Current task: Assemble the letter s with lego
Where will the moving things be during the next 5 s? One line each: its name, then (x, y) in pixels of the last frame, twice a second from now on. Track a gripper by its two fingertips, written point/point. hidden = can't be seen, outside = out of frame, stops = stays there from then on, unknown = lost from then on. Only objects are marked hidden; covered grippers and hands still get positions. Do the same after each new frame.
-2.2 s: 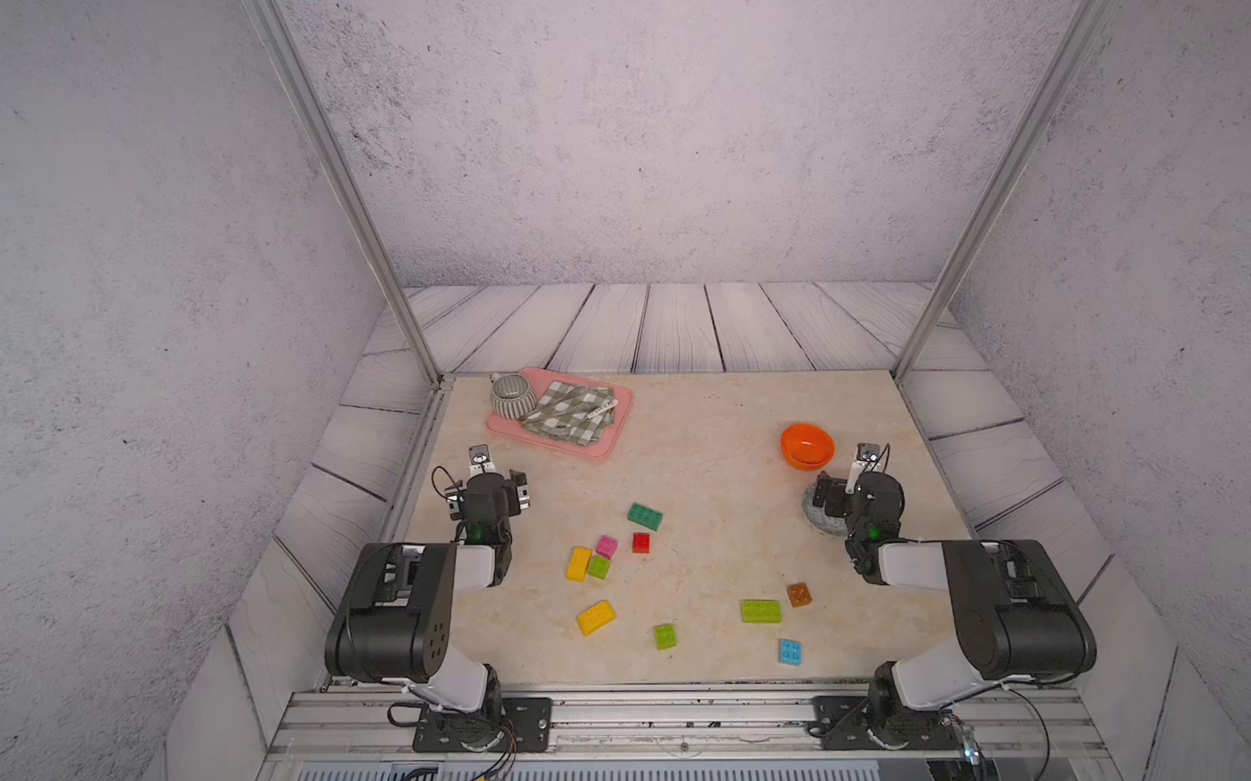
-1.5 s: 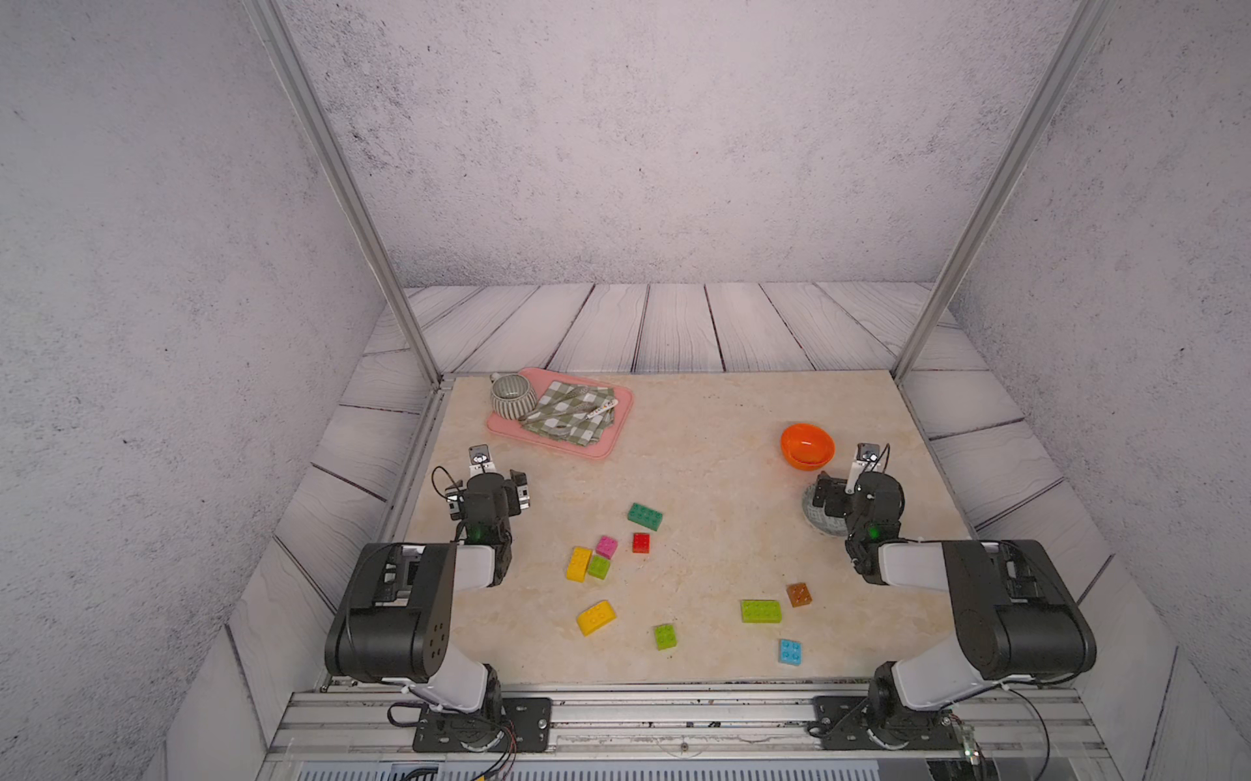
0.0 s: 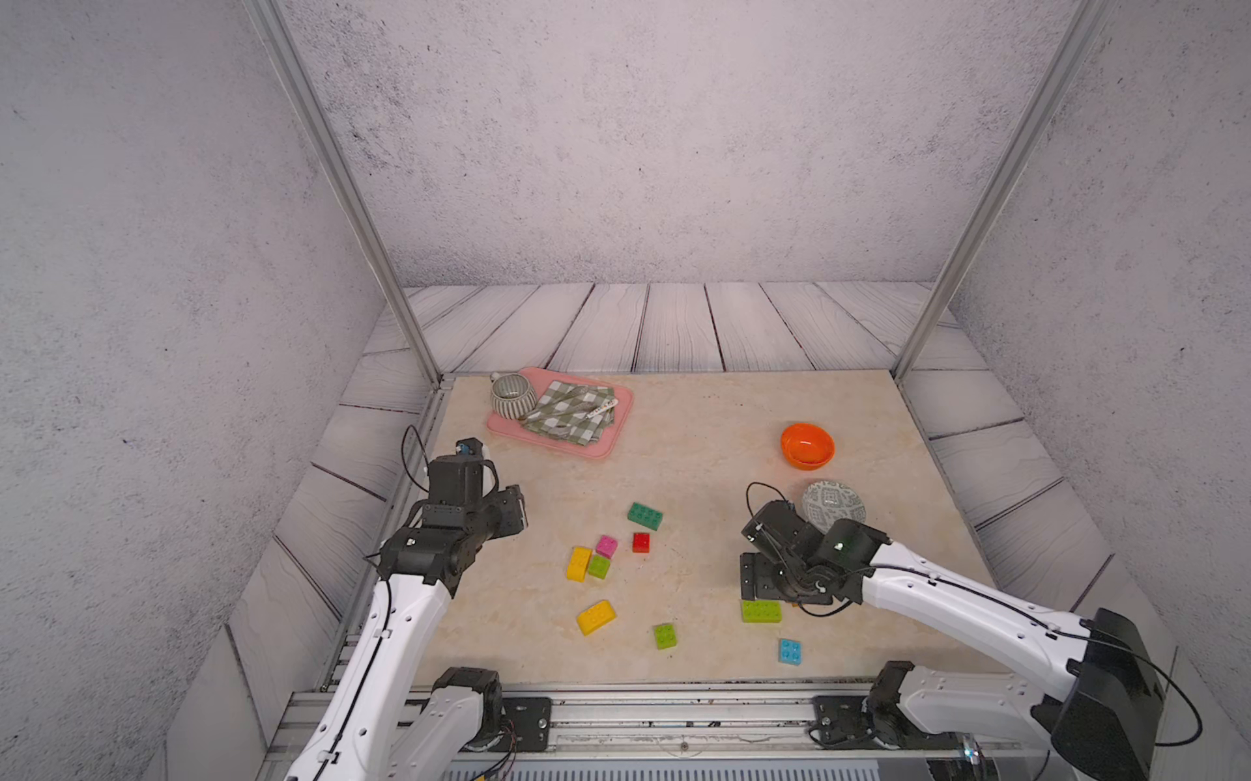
long lime green brick: (760, 611) (760, 611) (760, 611) (734, 583) (702, 549) (700, 547) (698, 547) (698, 547) (698, 547) hidden (698, 547)
robot's left gripper: (488, 507)/(523, 500) (495, 512)/(528, 506) (496, 512)/(529, 506) (497, 512)/(529, 506) (496, 512)/(529, 506) (496, 511)/(529, 505) (554, 502)/(586, 505) (658, 617)/(692, 621) (656, 640)/(688, 636) (661, 637)/(679, 635) (683, 469)/(699, 479)
robot's right gripper: (745, 580)/(797, 584) (734, 600)/(784, 604) (736, 602)/(785, 608) (740, 604)/(776, 607) (684, 547)/(717, 545) (681, 542)/(713, 541) (701, 503)/(754, 503) (799, 519)/(858, 527) (801, 526)/(860, 534) stops

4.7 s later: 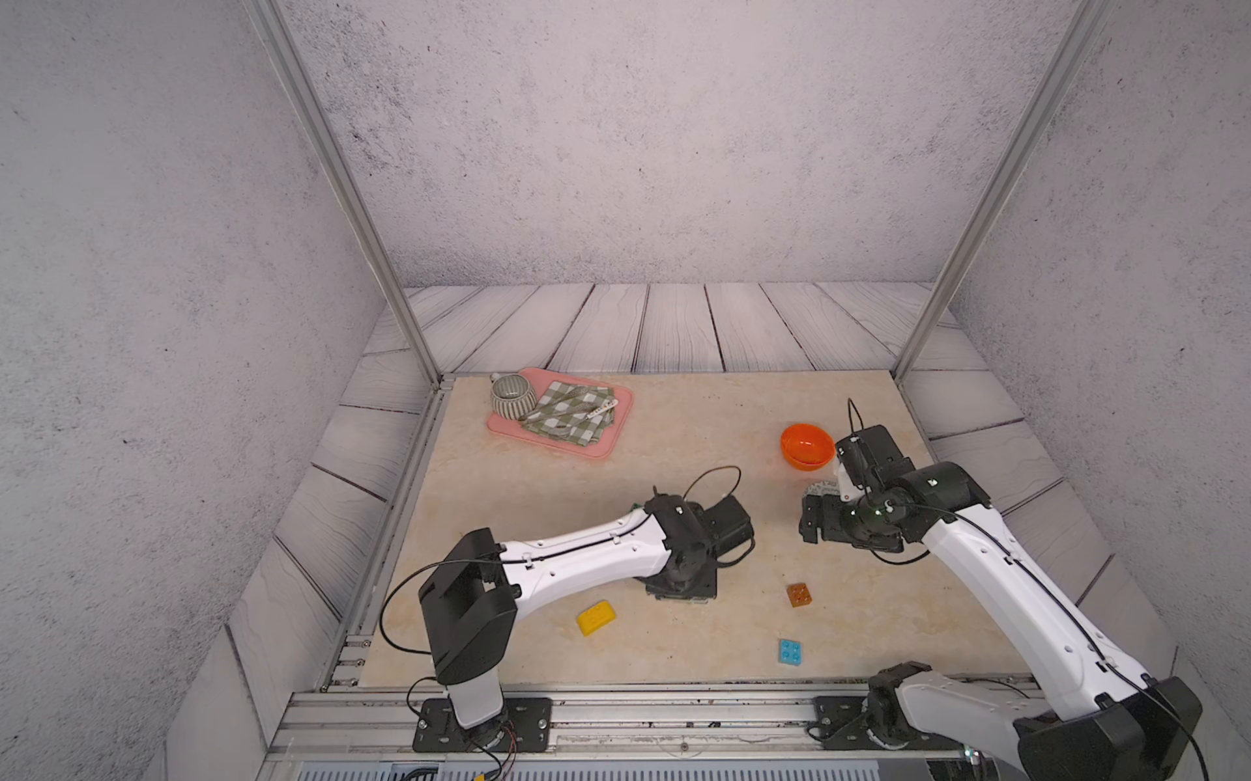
robot's left gripper: (674, 589)/(693, 591) (693, 474)/(703, 489) (708, 525)/(712, 539) (708, 529)/(712, 544) (708, 532)/(712, 546) (706, 532)/(711, 546) (706, 532)/(710, 546) (705, 534)/(710, 548) (694, 536)/(697, 551) (701, 538)/(704, 553) (703, 535)/(706, 555)

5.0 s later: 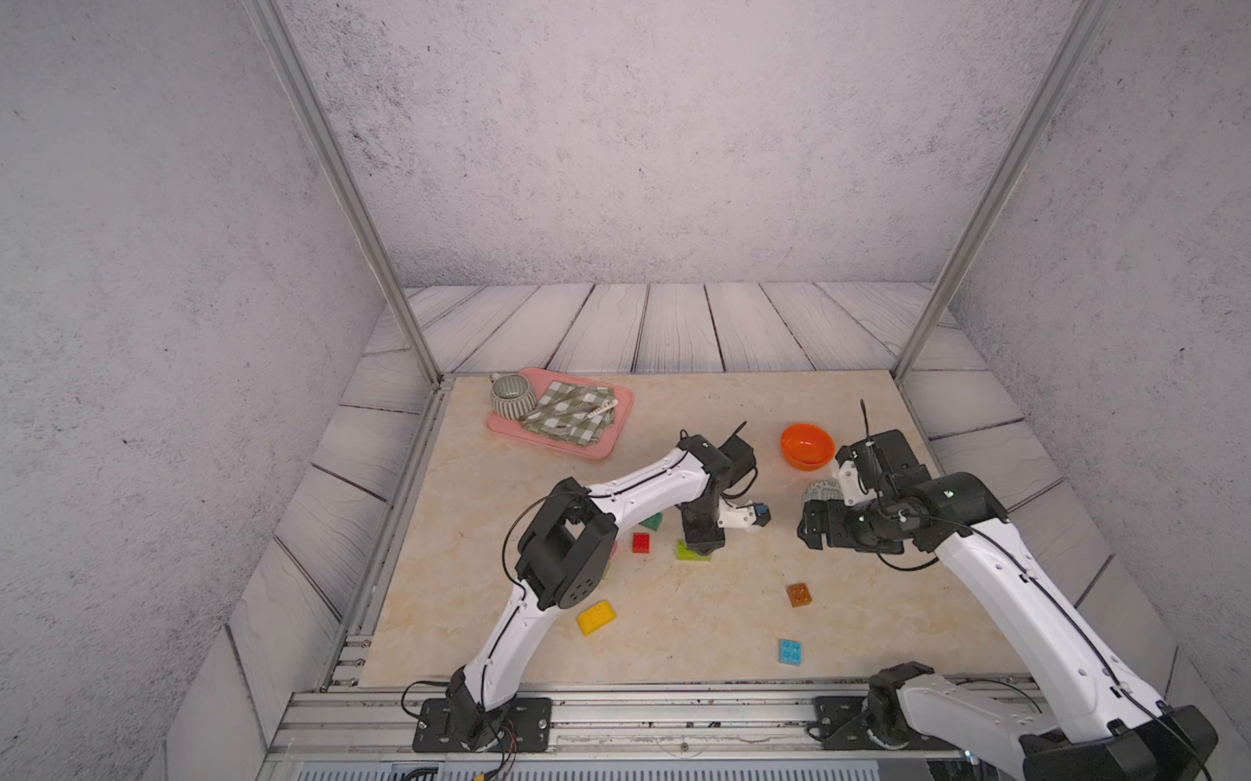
small brown brick: (798, 594) (798, 594) (798, 594) (798, 594) (798, 594) (794, 586) (747, 560) (713, 582) stops
robot's left gripper: (703, 535)/(706, 555) (703, 524)/(708, 566) (658, 436)/(688, 468) (595, 489)/(633, 505) (594, 481)/(632, 495) (591, 479)/(629, 491) (590, 475)/(627, 487) (586, 472)/(624, 484) (578, 469)/(619, 480) (479, 448)/(527, 445) (468, 459)/(516, 455)
robot's right gripper: (800, 531)/(854, 536) (800, 530)/(854, 535) (797, 530)/(850, 540) (787, 569)/(832, 598) (783, 576)/(818, 607) (787, 587)/(806, 603) (736, 561)/(754, 566) (696, 587)/(715, 586) (687, 577)/(724, 572) (597, 608)/(640, 587) (619, 640)/(637, 592)

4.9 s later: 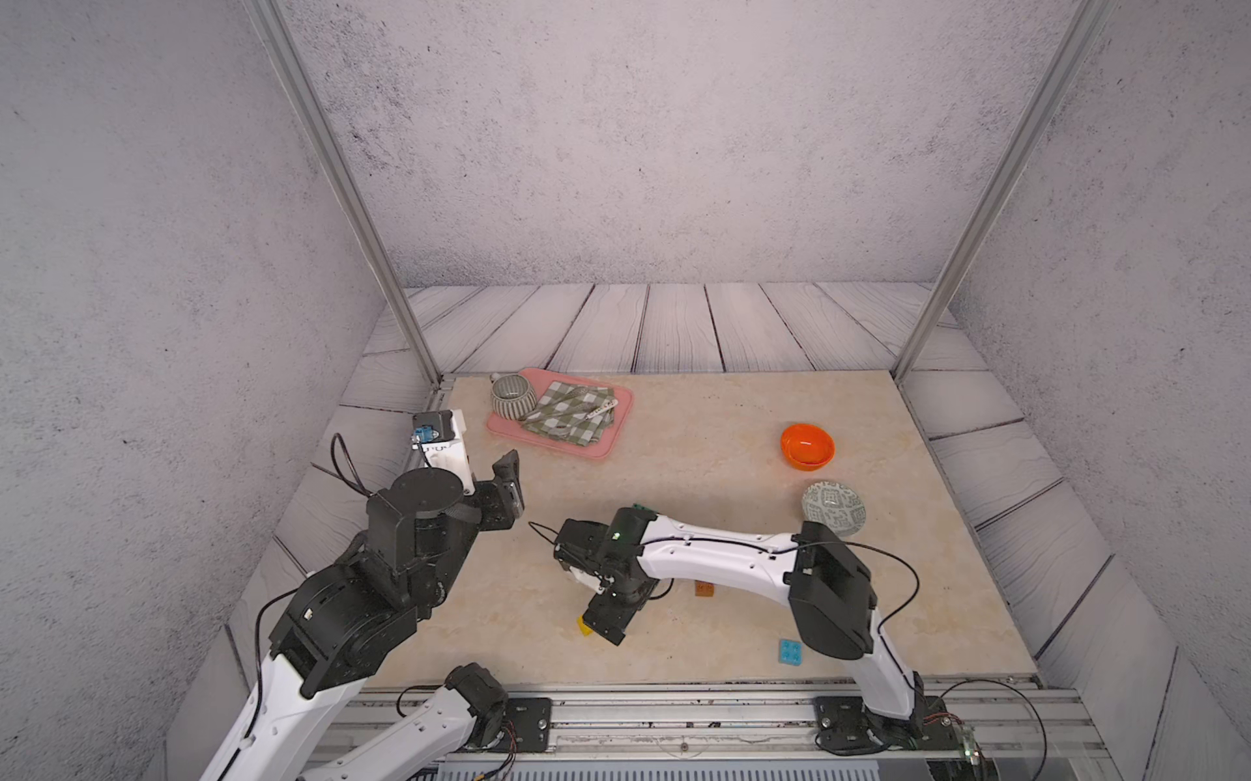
long yellow brick: (596, 617) (595, 617) (593, 617) (592, 617) (611, 605) (676, 576) (711, 573) stops
robot's left gripper: (468, 459)/(517, 454) (470, 461)/(519, 457) (472, 463)/(520, 459) (475, 461)/(523, 458) (476, 462)/(524, 458) (515, 468)/(557, 468) (527, 468)/(568, 468) stops
robot's right gripper: (607, 637)/(634, 595) (616, 646)/(604, 604) (599, 635)/(584, 601) (593, 633)/(580, 601) (600, 621)/(593, 604) (689, 586)/(687, 567) (704, 583)/(705, 566) stops

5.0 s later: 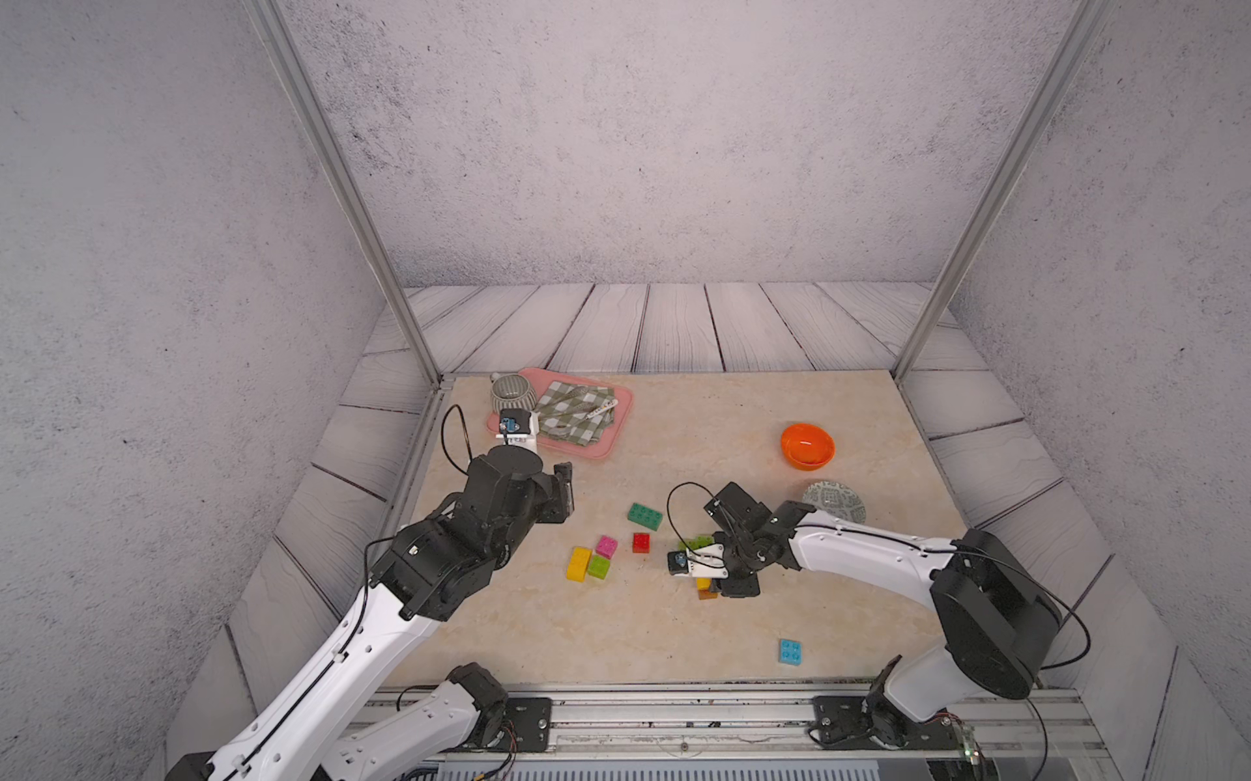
robot's right gripper: (712, 589)/(710, 571) (715, 589)/(712, 571) (716, 594)/(713, 576) (710, 592)/(707, 574) (709, 590)/(705, 573) (706, 588)/(703, 571) (707, 587)/(705, 570) (712, 584)/(711, 566) (717, 587)/(714, 563) (720, 577)/(726, 531) (764, 570)/(802, 565)

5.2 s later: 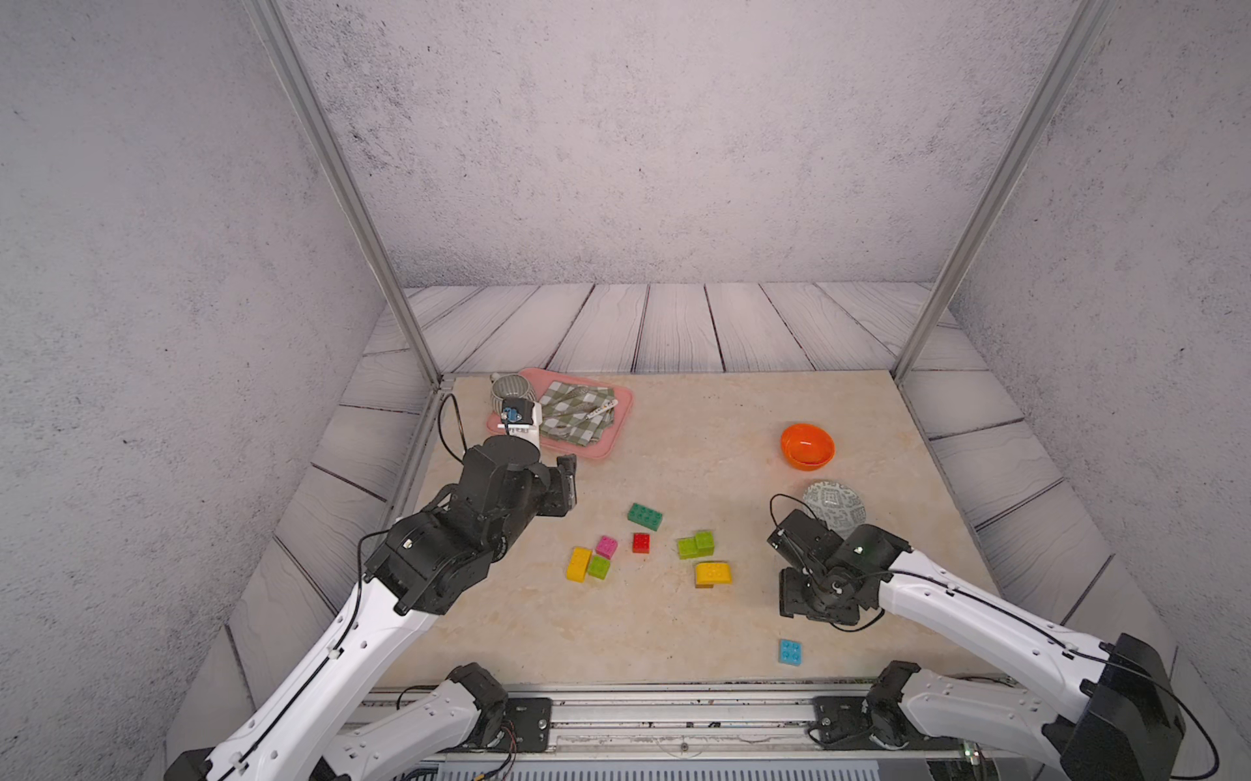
small light blue brick: (790, 650) (762, 628) (735, 606) (708, 584) (696, 583) (684, 582) (672, 582) stops
robot's left gripper: (532, 458)/(573, 459) (535, 457)/(577, 458) (536, 457)/(577, 457) (534, 456)/(576, 457) (529, 457)/(570, 457) (528, 458)/(570, 459) (647, 466)/(671, 485) (694, 550)/(701, 572) (715, 561)/(718, 590) stops
robot's right gripper: (786, 603)/(825, 608) (781, 631)/(818, 643) (778, 646)/(799, 653) (701, 583)/(718, 584) (664, 582)/(681, 582) (656, 579)/(690, 575) (789, 494)/(826, 497) (841, 509)/(883, 506) stops

